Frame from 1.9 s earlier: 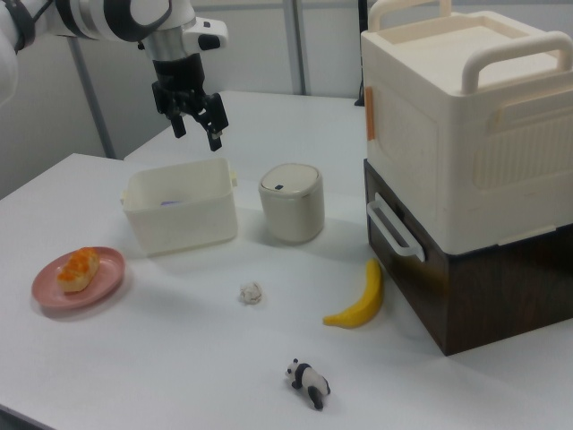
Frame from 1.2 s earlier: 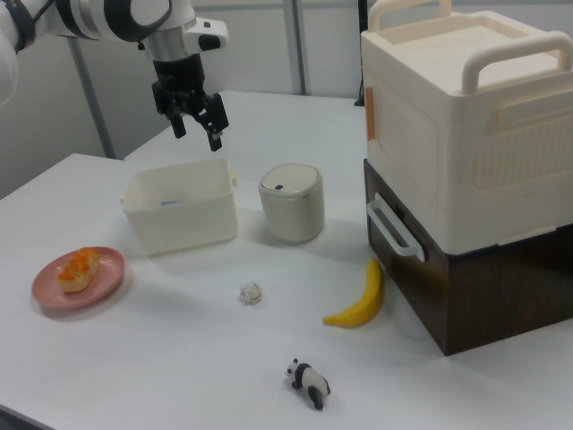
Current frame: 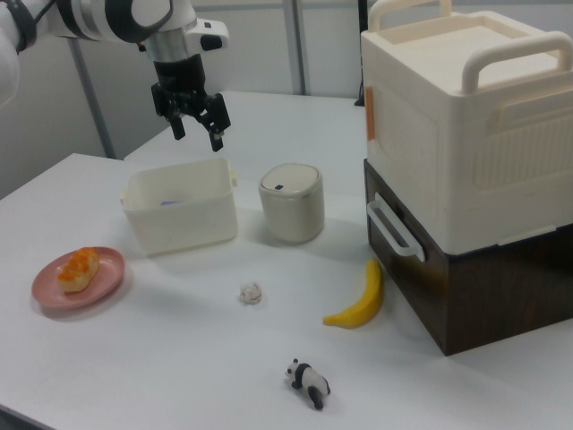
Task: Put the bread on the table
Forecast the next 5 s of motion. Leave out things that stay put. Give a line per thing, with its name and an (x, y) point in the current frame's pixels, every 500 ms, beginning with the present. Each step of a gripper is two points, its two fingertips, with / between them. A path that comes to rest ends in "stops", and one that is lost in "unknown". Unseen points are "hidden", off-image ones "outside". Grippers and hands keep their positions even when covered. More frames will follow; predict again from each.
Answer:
golden bread roll: (79, 270) (79, 270) (79, 270) (79, 270) (79, 270) (79, 270) (79, 270) (79, 270) (83, 264) (94, 248) (107, 232)
gripper: (218, 149)/(183, 140) (209, 164)/(173, 158) (139, 207)/(100, 209) (107, 225)/(70, 230) (106, 257)/(76, 264) (103, 252)/(73, 259) (91, 247)/(59, 254) (84, 254)/(52, 262) (94, 268)/(63, 275) (85, 275)/(79, 277) (105, 233)/(101, 234)

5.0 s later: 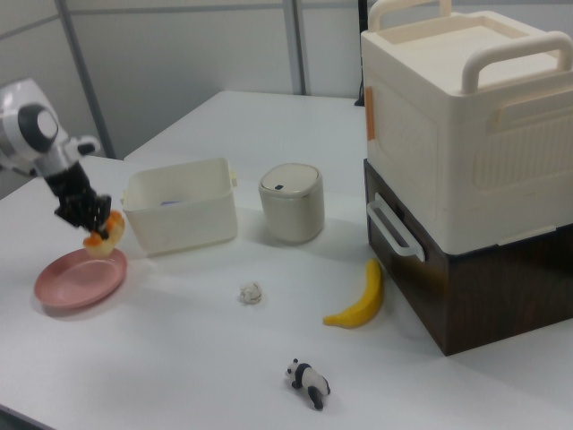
golden bread roll: (105, 234) (127, 207) (164, 201) (202, 229) (208, 256) (213, 271) (217, 277) (221, 283) stops
gripper: (106, 239)/(102, 240) (95, 196)/(91, 197) (172, 201)/(168, 201) (206, 248)/(203, 247) (213, 256)/(205, 254) (227, 247)/(192, 241) (230, 199)/(194, 193) (234, 163)/(198, 154) (224, 150)/(195, 134) (226, 151)/(196, 137) (225, 151)/(190, 141)

